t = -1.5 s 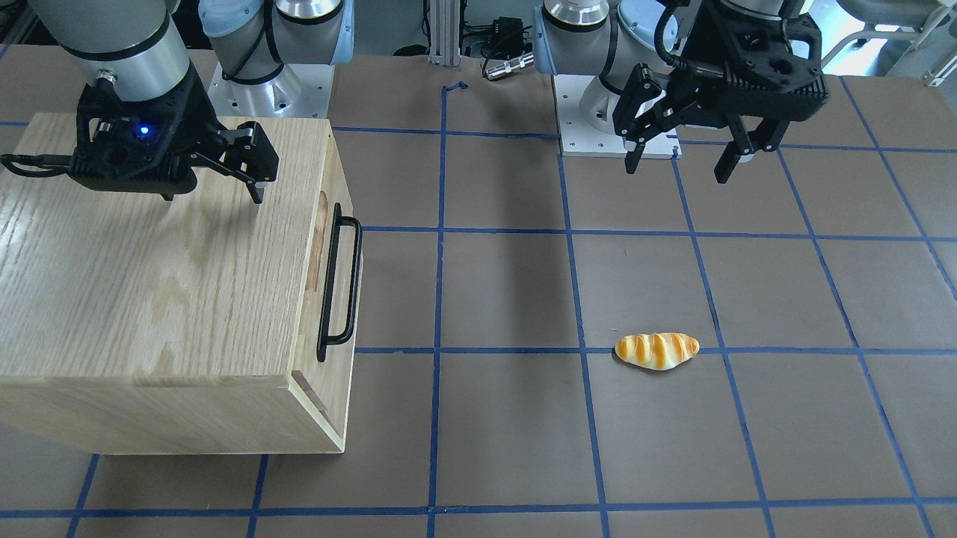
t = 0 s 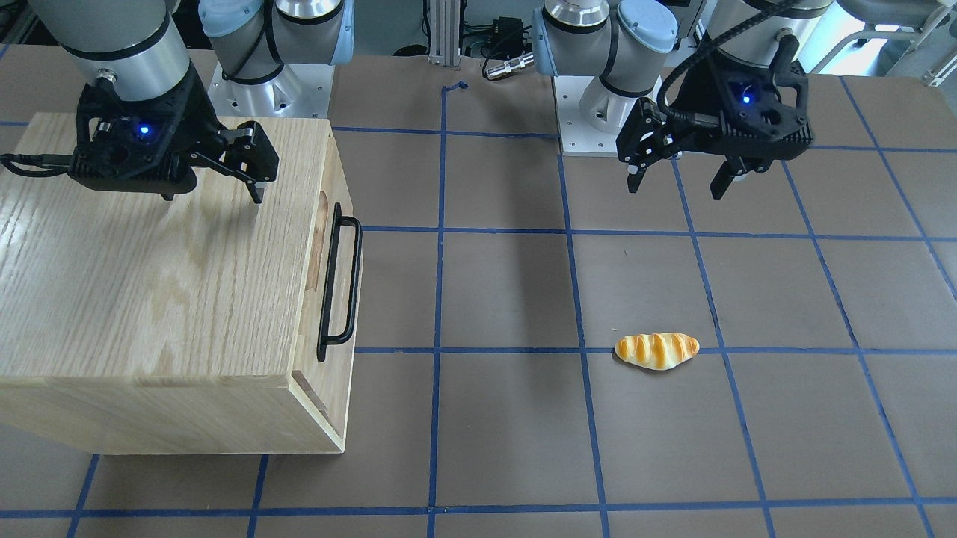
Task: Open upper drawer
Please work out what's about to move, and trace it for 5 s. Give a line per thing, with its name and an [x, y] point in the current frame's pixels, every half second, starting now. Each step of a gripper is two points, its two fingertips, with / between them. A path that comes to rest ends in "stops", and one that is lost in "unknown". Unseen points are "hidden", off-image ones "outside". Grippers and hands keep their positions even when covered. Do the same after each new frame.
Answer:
wooden upper drawer with black handle: [211, 276] [211, 276] [211, 276] [211, 276] [211, 276] [213, 276] [219, 276] [225, 276] [242, 276] [261, 276] [288, 276]
robot's left gripper: [710, 193]/[634, 188] [672, 234]/[602, 239] [533, 280]/[465, 282] [441, 289]/[373, 283] [409, 289]/[342, 279] [407, 290]/[340, 278] [412, 290]/[347, 279] [424, 294]/[360, 282] [437, 296]/[373, 283] [464, 302]/[400, 289] [490, 303]/[427, 292]

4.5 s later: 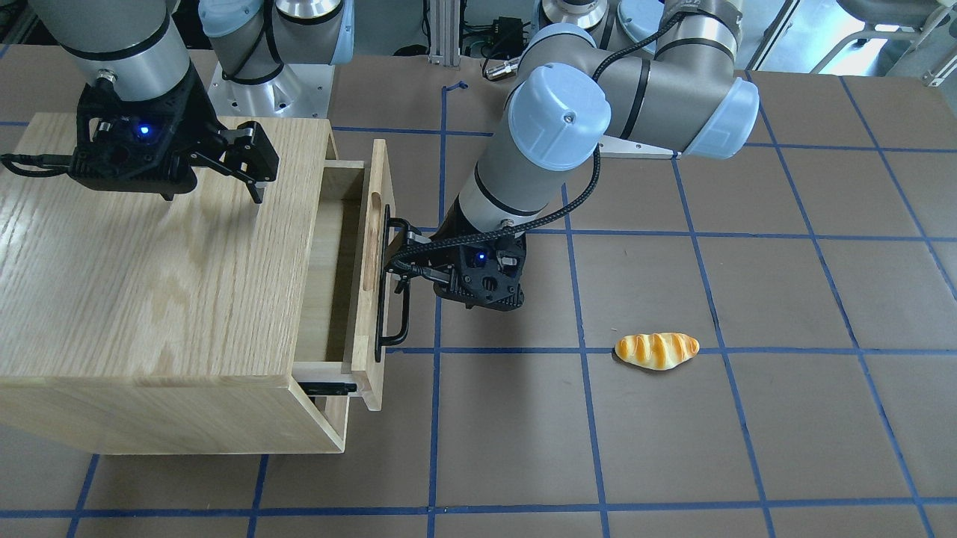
wooden upper drawer with black handle: [262, 276] [289, 276] [315, 276] [341, 276] [366, 276] [389, 276] stops
robot's left gripper: [465, 302]/[401, 289] [491, 303]/[428, 292] [520, 302]/[457, 291] [541, 304]/[479, 295] [566, 302]/[505, 296] [591, 298]/[531, 292] [602, 280]/[541, 275] [671, 220]/[602, 216] [720, 165]/[644, 165] [722, 157]/[645, 157] [725, 159]/[649, 159]

